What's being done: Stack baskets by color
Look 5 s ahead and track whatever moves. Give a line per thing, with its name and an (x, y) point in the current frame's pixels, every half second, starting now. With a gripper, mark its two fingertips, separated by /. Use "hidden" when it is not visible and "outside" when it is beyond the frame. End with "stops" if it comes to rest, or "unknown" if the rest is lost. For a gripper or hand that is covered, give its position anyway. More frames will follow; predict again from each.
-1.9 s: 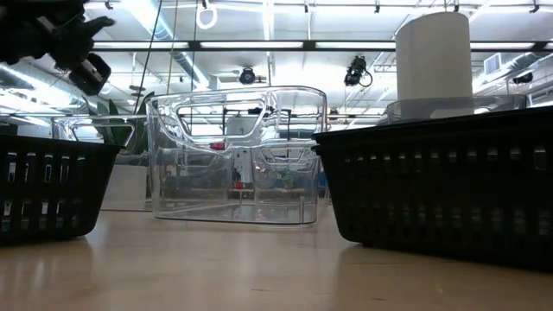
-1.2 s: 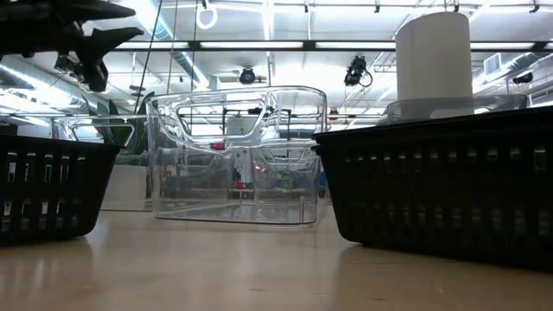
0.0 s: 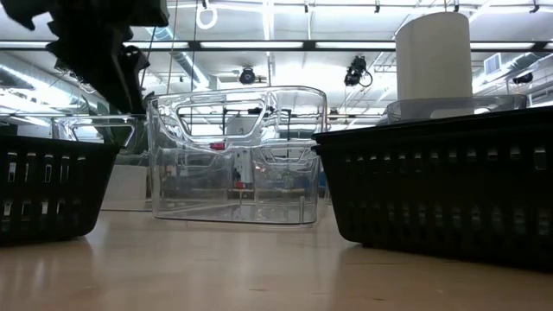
clear plastic bin: (237, 155) (237, 155) (237, 155) (238, 155) (243, 155) (257, 155) (257, 155) (258, 155) (250, 154) (238, 154) (235, 155)
clear plastic bin: (138, 164) (139, 163) (140, 163) (140, 147) (149, 104) (194, 48) (238, 51) (237, 60) (233, 66) (231, 94) (236, 127)
robot's left gripper: (143, 117)/(131, 111) (129, 141)/(109, 143) (107, 165)/(93, 168) (101, 167)/(100, 167) (126, 88)/(126, 88) outside (241, 17)/(241, 17) (234, 19)/(234, 19) (217, 16)/(217, 15) (229, 37)/(227, 29) (266, 18)/outside

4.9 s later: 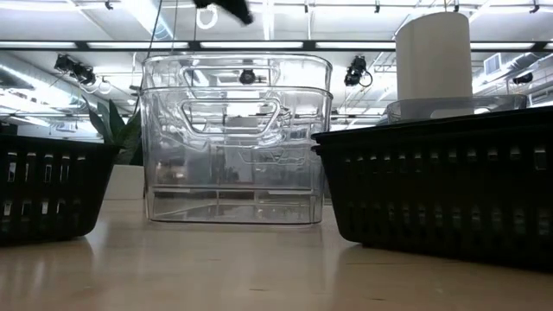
clear plastic bin: (291, 172) (291, 172) (291, 172) (291, 172) (291, 172) (291, 172) (291, 172) (291, 171) (291, 157) (290, 98) (258, 46)
robot's left gripper: (251, 17)/outside (284, 66)/(291, 60) (318, 103)/(328, 100) (321, 104)/(329, 99) (344, 120)/(352, 117) (314, 147)/(318, 148) (303, 152)/(306, 154) (301, 169)/(303, 171) (298, 169)/(298, 169) (309, 84)/(309, 84) (279, 36)/(279, 36)

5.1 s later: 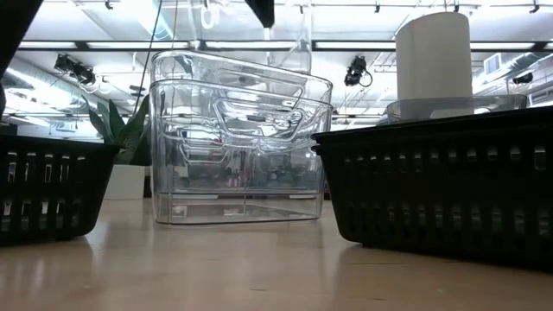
clear plastic bin: (240, 154) (240, 154) (239, 154) (235, 153) (226, 151) (205, 151) (177, 152) (177, 152) (194, 155) (233, 163) (220, 170)
clear plastic bin: (241, 125) (241, 125) (240, 125) (236, 124) (226, 122) (206, 121) (178, 123) (178, 123) (195, 130) (233, 147) (220, 159)
clear plastic bin: (251, 36) (232, 12) (230, 14) (228, 21) (223, 50) (208, 84) (180, 93) (180, 93) (196, 104) (233, 130) (220, 146)
black slotted basket: (50, 189) (50, 189) (50, 189) (50, 189) (49, 189) (42, 189) (28, 189) stops
robot's left gripper: (271, 28)/(271, 28) outside (263, 11)/(263, 11) outside (245, 15)/(246, 13) (220, 29)/(222, 14) outside outside (201, 95)/(200, 95) (266, 122)/(266, 122) (266, 131)/(267, 132)

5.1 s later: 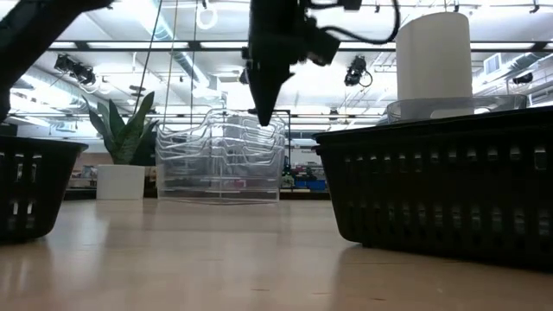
black slotted basket: (28, 189) (28, 189) (28, 189) (28, 189) (28, 189) (34, 188) (44, 186) (55, 184) (160, 57) (264, 9) (366, 13)
robot's left gripper: (264, 128)/(264, 128) (192, 85)/(192, 84) (123, 26)/(123, 26) outside outside outside outside (8, 166)/(7, 166) (175, 46)/(175, 45) outside outside

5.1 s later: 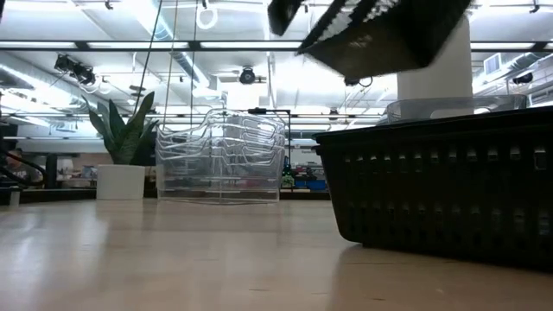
black slotted basket: (387, 16) (449, 22) (445, 56) (423, 82) (423, 121) (423, 138) (421, 148) (419, 154) stops
nested black slotted baskets: (445, 187) (445, 187) (445, 187) (425, 190) (416, 187) stops
robot's left gripper: outside outside outside (397, 22)/(397, 20) (400, 30)/(396, 21) (399, 41)/(398, 21) (420, 63)/(429, 55) (411, 118)/(421, 114) (351, 78)/(354, 71) (341, 105)/(343, 101) (349, 67)/(350, 62)

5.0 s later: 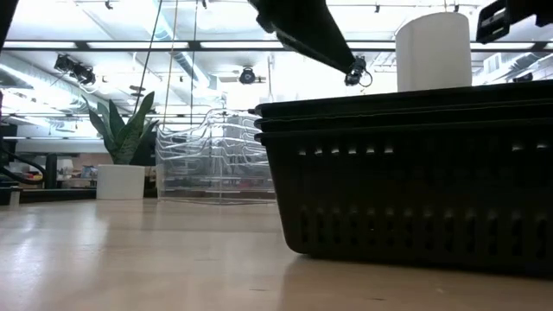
robot's left gripper: (349, 67)/(350, 62) (295, 52)/(295, 44) (232, 52)/(231, 43) (188, 69)/(186, 60) (165, 75)/(162, 66) (156, 103)/(152, 95) (152, 69)/(151, 67) (149, 64)/(148, 61) stops
robot's right gripper: outside outside/(490, 2) (475, 23)/(466, 31) (467, 30)/(459, 37) (468, 30)/(460, 37) (467, 25)/(459, 32) (462, 30)/(455, 35) stops

